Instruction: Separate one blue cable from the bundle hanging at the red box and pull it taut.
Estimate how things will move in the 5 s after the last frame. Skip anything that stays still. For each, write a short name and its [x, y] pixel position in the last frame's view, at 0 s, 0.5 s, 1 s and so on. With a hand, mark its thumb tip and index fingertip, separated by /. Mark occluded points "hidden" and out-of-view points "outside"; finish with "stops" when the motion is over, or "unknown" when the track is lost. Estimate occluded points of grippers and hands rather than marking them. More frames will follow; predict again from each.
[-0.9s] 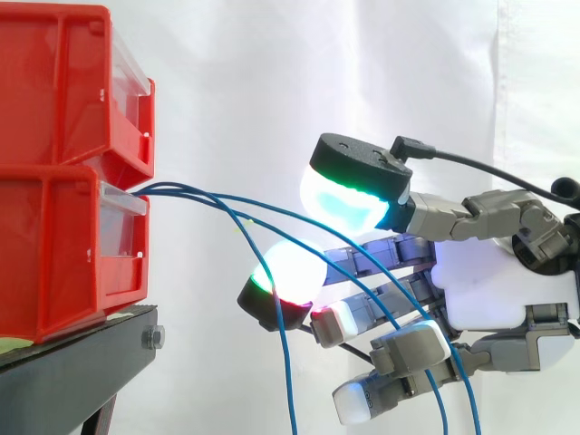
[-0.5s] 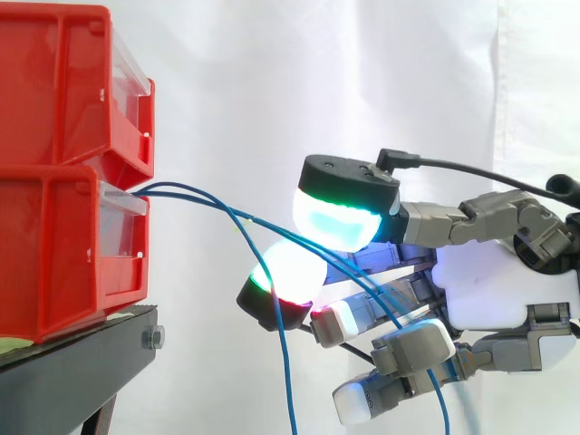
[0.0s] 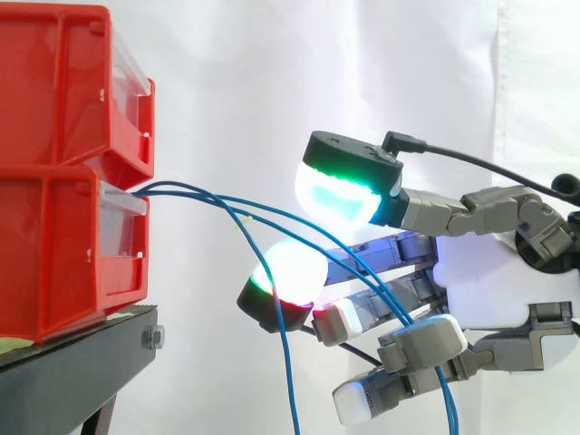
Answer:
blue cable: [360, 261] [356, 266] [347, 264] [338, 262] stops
blue cable with green tag: [353, 271] [353, 271] [341, 271] [329, 270] [323, 268] [323, 268] [323, 270] [324, 271] [324, 272] [324, 273] [315, 275]
five-fingered robot hand: [312, 205]/[293, 255] [313, 226]/[293, 255] [315, 229]/[292, 250] [318, 232]/[291, 246] [317, 231]/[294, 244] [315, 230]/[297, 245] [316, 231]/[298, 247] [316, 230]/[298, 248] [315, 226]/[298, 249] stops

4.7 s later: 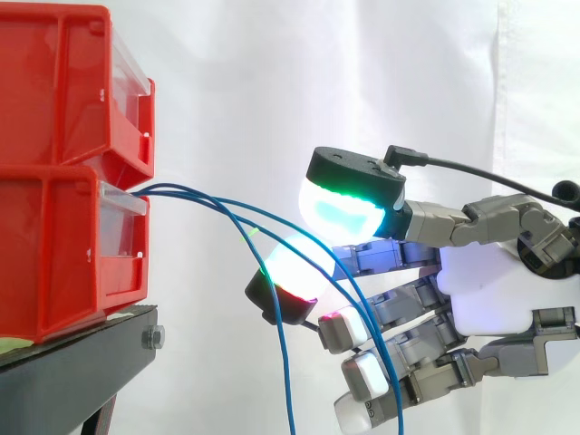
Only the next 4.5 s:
blue cable with green tag: [324, 273] [309, 277] [293, 281] [275, 285] [256, 287] stops
blue cable: [260, 259] [255, 261] [250, 263] [244, 265] [236, 268] stops
five-fingered robot hand: [314, 221]/[298, 249] [314, 225]/[300, 249] [314, 228]/[301, 249] stops

